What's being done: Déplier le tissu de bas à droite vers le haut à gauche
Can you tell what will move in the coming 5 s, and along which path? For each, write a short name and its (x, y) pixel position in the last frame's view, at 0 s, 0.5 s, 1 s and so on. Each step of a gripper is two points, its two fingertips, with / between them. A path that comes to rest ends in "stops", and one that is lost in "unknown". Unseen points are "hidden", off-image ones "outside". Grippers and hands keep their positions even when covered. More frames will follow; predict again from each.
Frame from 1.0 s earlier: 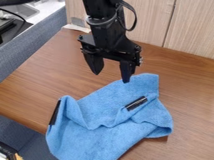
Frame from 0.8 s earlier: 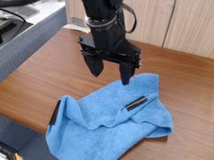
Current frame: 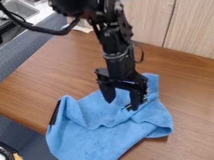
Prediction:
blue cloth: (108, 120) (108, 120) (108, 120) (108, 120) (105, 117) (100, 114) (95, 111) (91, 109) stops
black robot gripper: (109, 103)/(135, 111) (108, 113)/(132, 121) (114, 119)/(124, 123) (113, 108)/(120, 112) (110, 82)/(117, 84) (90, 78)/(97, 79) (70, 73)/(77, 75) (53, 71)/(63, 71) (47, 75)/(71, 72) (49, 66)/(73, 66) (52, 44)/(78, 45)

